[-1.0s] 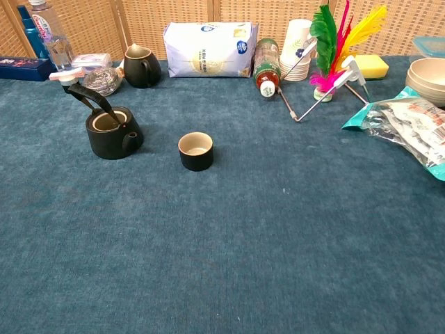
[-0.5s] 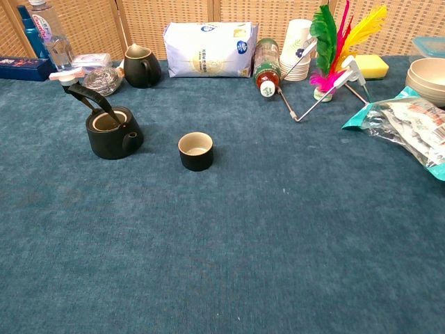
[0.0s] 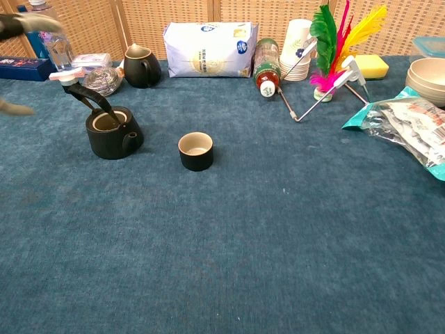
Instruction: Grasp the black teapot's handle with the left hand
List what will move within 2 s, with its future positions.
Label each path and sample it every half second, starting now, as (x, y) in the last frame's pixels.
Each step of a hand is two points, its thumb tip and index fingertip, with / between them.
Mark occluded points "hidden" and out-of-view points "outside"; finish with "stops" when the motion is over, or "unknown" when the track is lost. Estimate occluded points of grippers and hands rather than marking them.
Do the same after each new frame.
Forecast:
black teapot with arched handle: (112, 128) (112, 128) (114, 127) (103, 105) (112, 94)
left robot hand: (33, 111)/(62, 28) (104, 113)/(133, 44) (125, 100)/(113, 89) (120, 74)/(103, 63) (126, 62)/(113, 51)

